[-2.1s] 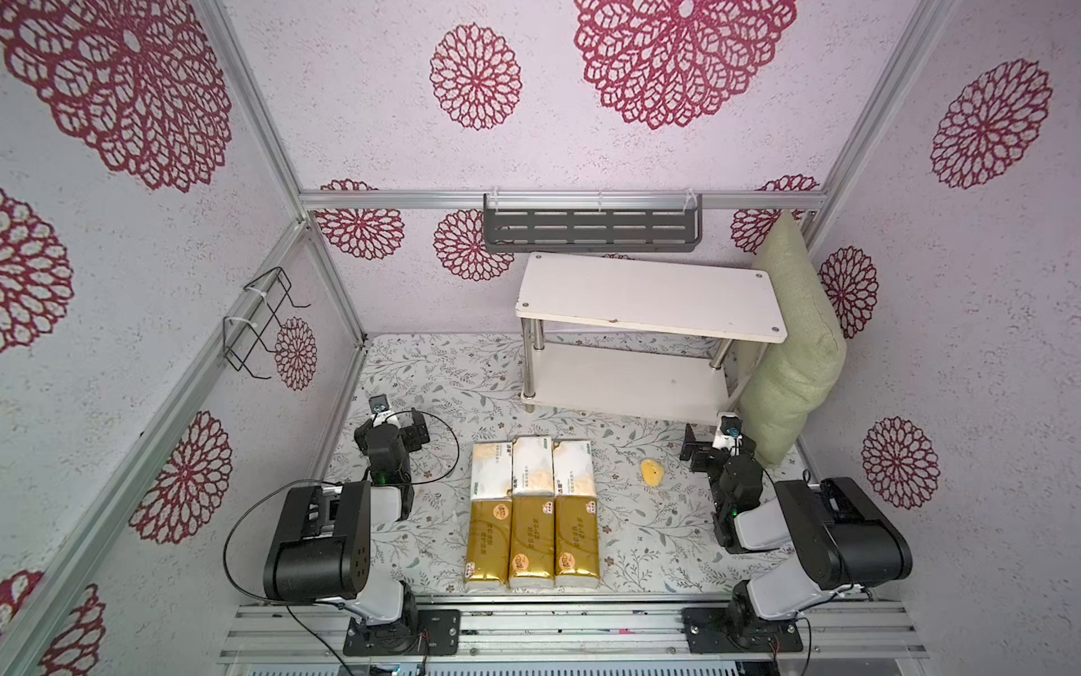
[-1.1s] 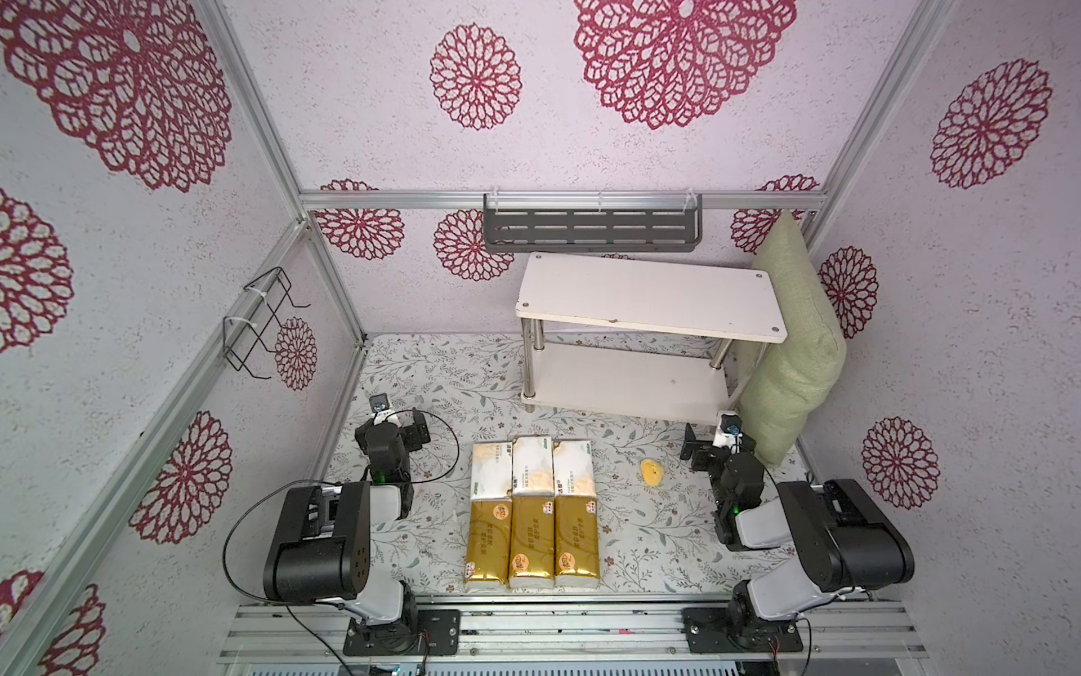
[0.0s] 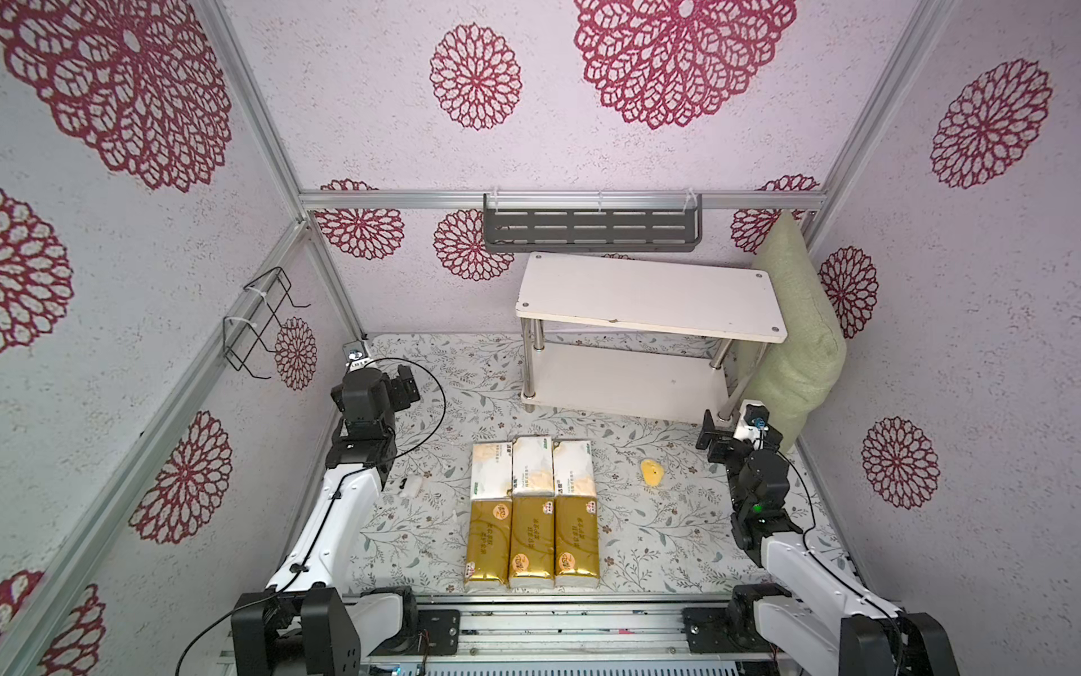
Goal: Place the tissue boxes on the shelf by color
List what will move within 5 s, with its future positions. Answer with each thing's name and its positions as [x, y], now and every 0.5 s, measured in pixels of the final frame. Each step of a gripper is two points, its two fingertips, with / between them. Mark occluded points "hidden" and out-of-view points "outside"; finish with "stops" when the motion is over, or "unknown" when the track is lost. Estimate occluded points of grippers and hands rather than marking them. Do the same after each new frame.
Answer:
white tissue pack: [574, 468] [574, 468] [574, 468] [574, 468] [574, 468] [574, 468] [574, 468] [576, 468] [581, 467] [595, 464] [598, 461]
robot's left gripper: [355, 383]/[401, 368] [352, 392]/[397, 374] [354, 404]/[396, 379] [370, 413]/[411, 389] stops
robot's right gripper: [706, 413]/[755, 418] [660, 422]/[702, 419] [609, 445]/[642, 443] [576, 468]/[606, 468] [565, 469]/[597, 471] [558, 462]/[596, 462] [553, 467]/[593, 467] [553, 468]/[593, 467] [558, 469]/[596, 468] [575, 456]/[615, 455] [579, 459]/[619, 456]

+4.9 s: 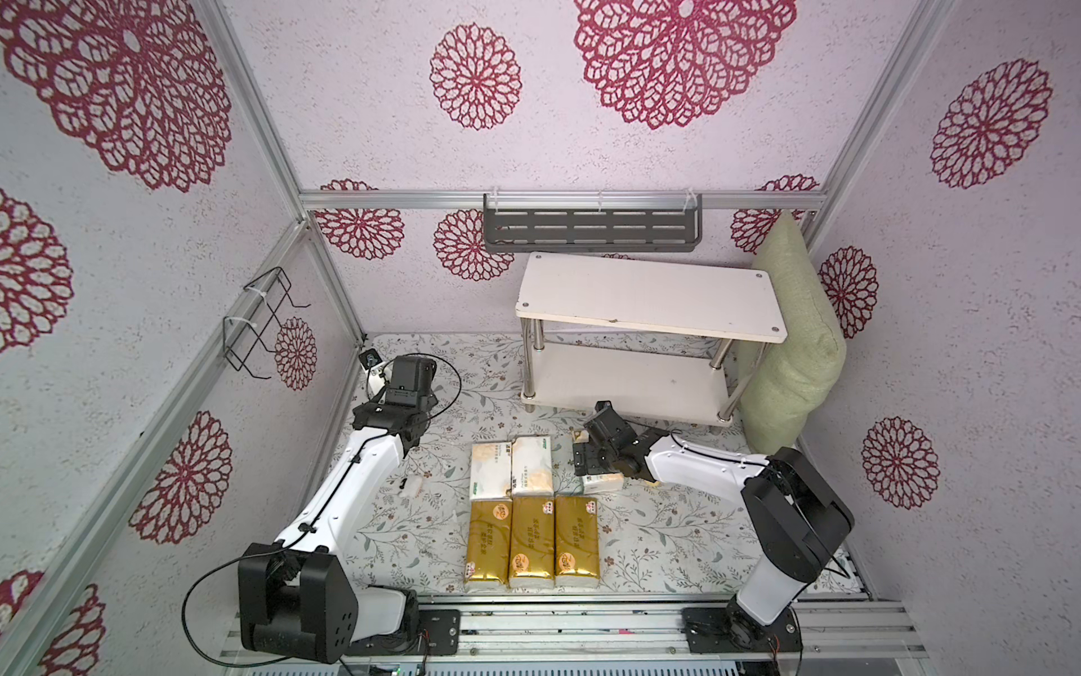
white tissue pack: [598, 461] [600, 461] [600, 459] [598, 457] [595, 455] [617, 438] [646, 417] [666, 402] [680, 391] [686, 385] [689, 385]
robot's right gripper: [579, 459]/[618, 455] [581, 472]/[622, 469] [582, 475]/[624, 472] [579, 474]/[620, 472] [579, 473]/[616, 470] [579, 458]/[616, 456] [627, 430]/[665, 432] [656, 413]/[693, 418] [664, 401]/[700, 406] [670, 391]/[706, 396] [672, 394]/[707, 399]

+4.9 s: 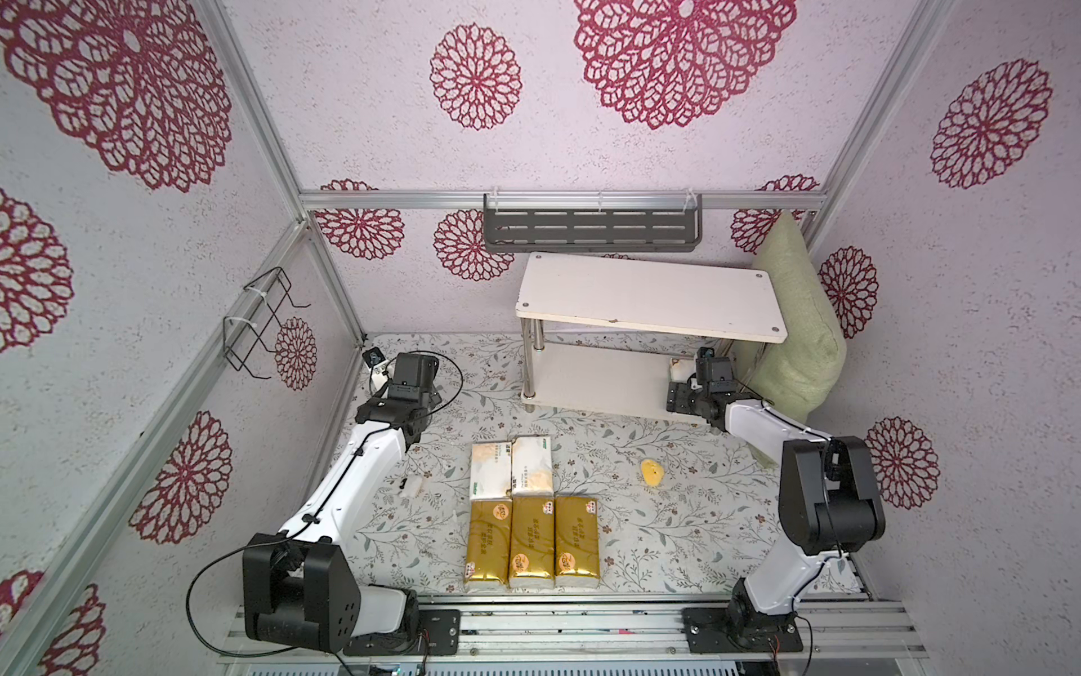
robot's right gripper: [672, 395]/[707, 399] [670, 394]/[709, 399] [670, 394]/[710, 399] [671, 390]/[712, 394] [674, 385]/[715, 389] [676, 381]/[717, 385] [663, 387]/[704, 389] [637, 399]/[677, 399] [619, 414]/[658, 412] [603, 423]/[641, 419] [569, 444]/[605, 435]

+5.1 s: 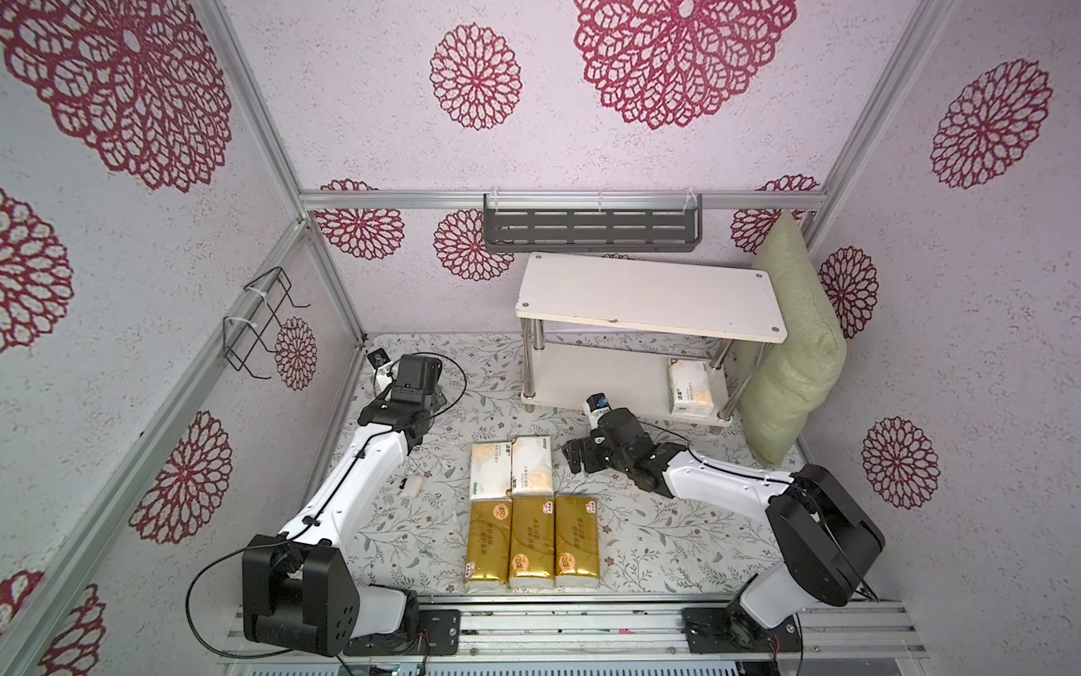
white tissue pack: [532, 465] [532, 465] [532, 465] [529, 466] [533, 464] [551, 455] [553, 452] [550, 454] [550, 456] [557, 452] [560, 449]
robot's right gripper: [563, 449]/[600, 439] [540, 457]/[575, 446] [520, 467]/[555, 455] [512, 470]/[547, 459] [516, 466]/[550, 457] [537, 452]/[573, 445] [537, 453]/[576, 445] [529, 450]/[569, 448] [530, 451]/[571, 450] [544, 459]/[584, 458] [550, 462]/[588, 459]

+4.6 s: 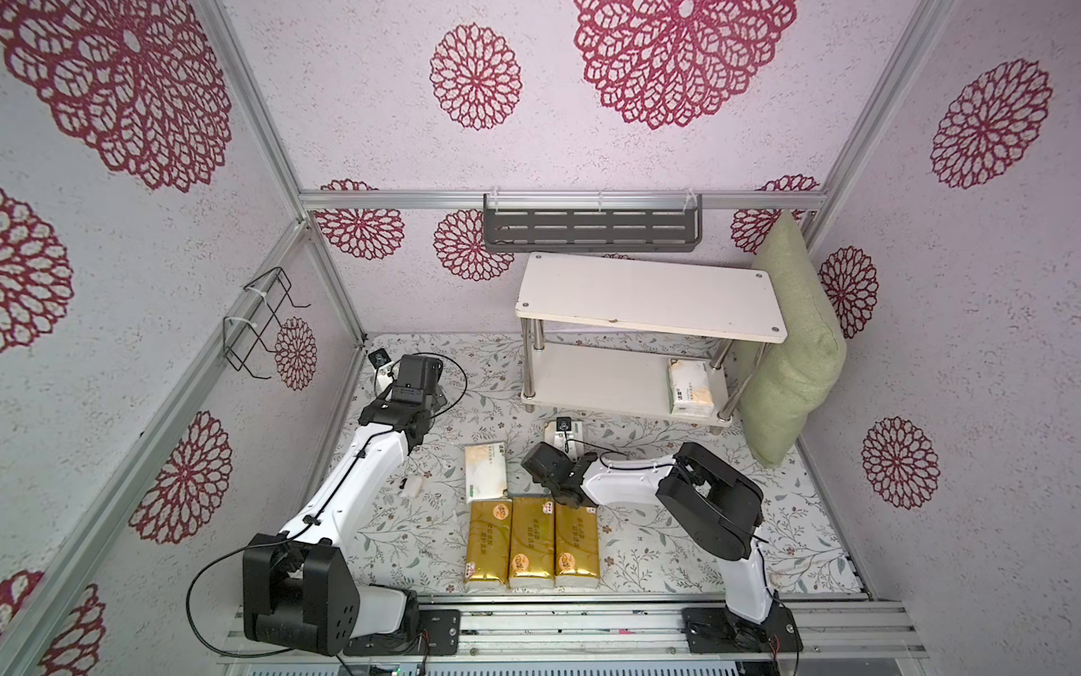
white tissue pack: [559, 451] [561, 449] [562, 447] [568, 440] [577, 433] [590, 422] [607, 404] [618, 391] [622, 385] stops
robot's right gripper: [545, 458]/[585, 458] [551, 462]/[587, 459] [551, 461]/[584, 454] [552, 453]/[584, 447] [564, 448]/[596, 443] [577, 433]/[609, 430] [597, 420]/[628, 420] [604, 401]/[635, 405] [606, 394]/[636, 398] [609, 388]/[639, 393] [611, 387]/[643, 392]

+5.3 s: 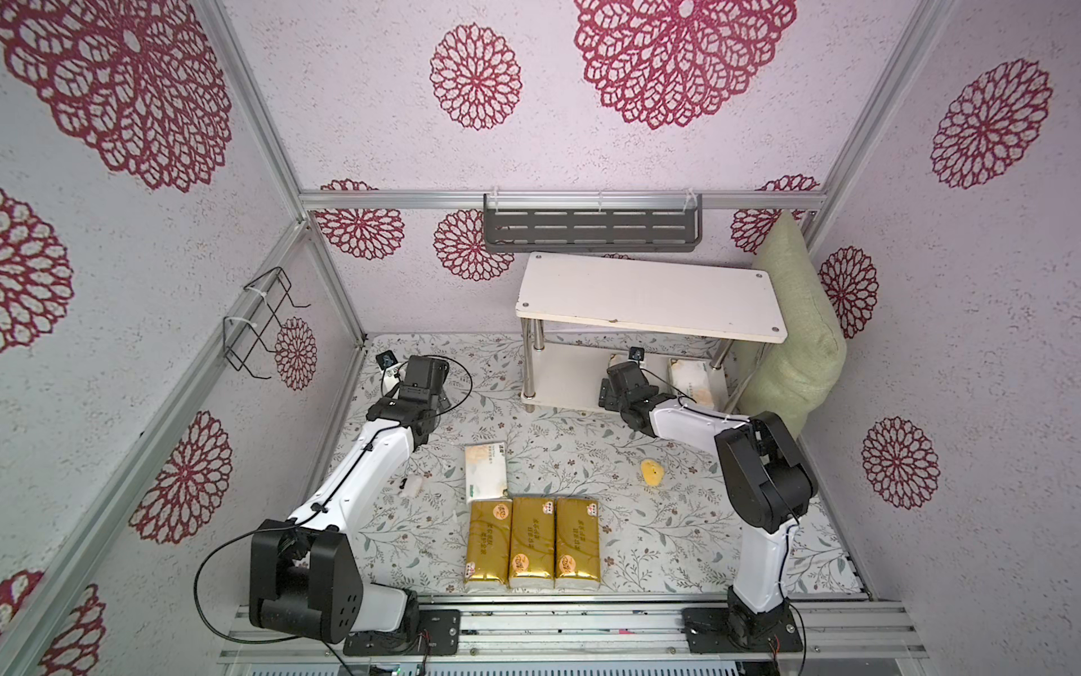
robot's right gripper: [610, 387]/[643, 392] [607, 387]/[645, 393] [607, 383]/[646, 389] [607, 376]/[646, 382] [608, 369]/[648, 375] [615, 360]/[655, 368] [637, 366]/[676, 378] [642, 359]/[679, 374] stops

